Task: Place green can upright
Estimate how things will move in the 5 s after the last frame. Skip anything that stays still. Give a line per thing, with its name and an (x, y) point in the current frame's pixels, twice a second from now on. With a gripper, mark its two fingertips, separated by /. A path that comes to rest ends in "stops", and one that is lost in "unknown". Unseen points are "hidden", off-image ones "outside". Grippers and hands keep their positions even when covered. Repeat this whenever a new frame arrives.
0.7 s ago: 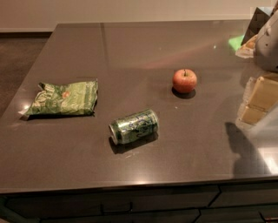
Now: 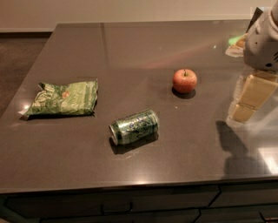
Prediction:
green soda can: (134, 127) (134, 127) (134, 127) (134, 127) (134, 127) (134, 127) (134, 127) (134, 128) (134, 130) (137, 115) (136, 103)
robot gripper with beige fingers: (233, 124)/(228, 53) (205, 128)/(196, 59) (178, 131)/(165, 66) (157, 135)/(140, 73) (152, 145)/(130, 86) (150, 153)/(125, 95) (146, 156)/(122, 102) (140, 154)/(123, 110) (134, 146)/(128, 122) (133, 130)/(127, 106) (130, 117)/(126, 94)

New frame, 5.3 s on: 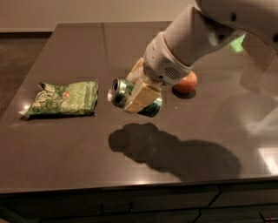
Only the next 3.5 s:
green soda can: (135, 98) (133, 98) (132, 99) (132, 100) stops
robot gripper with beige fingers: (127, 111)/(124, 89) (124, 108)/(123, 89) (123, 108)/(124, 89) (123, 108)/(124, 90) (124, 109)/(125, 91) (124, 108)/(126, 92) (123, 107)/(126, 91) (123, 105)/(126, 90)

